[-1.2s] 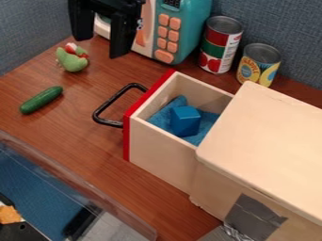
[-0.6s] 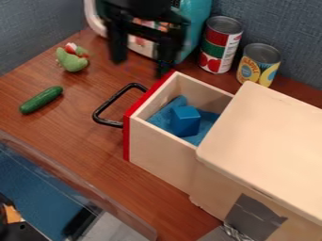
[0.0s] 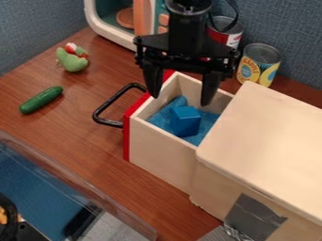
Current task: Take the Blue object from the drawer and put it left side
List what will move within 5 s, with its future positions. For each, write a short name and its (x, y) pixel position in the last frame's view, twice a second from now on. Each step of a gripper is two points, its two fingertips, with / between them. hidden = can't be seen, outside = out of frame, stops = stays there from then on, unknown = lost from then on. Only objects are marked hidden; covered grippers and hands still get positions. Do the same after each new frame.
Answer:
blue cube: (185, 121) (185, 121) (185, 121) (185, 121) (184, 121) (206, 104) (209, 66) (167, 29) (146, 26) (132, 41) (118, 56)
black robot gripper: (155, 98)/(205, 105) (158, 123)/(206, 117) (163, 127)/(208, 117) (165, 132)/(207, 120) (170, 132)/(201, 120) (191, 114)/(224, 101) (193, 77)/(227, 67) (153, 40)/(183, 31) (132, 33)/(160, 29) (119, 48)/(145, 44) (106, 62)/(129, 59)

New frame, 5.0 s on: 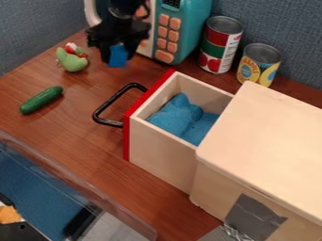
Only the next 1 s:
blue cube: (118, 56) (120, 69) (122, 72)
black robot gripper: (106, 62)/(129, 59) (108, 74)/(132, 71) (107, 73)/(138, 70)

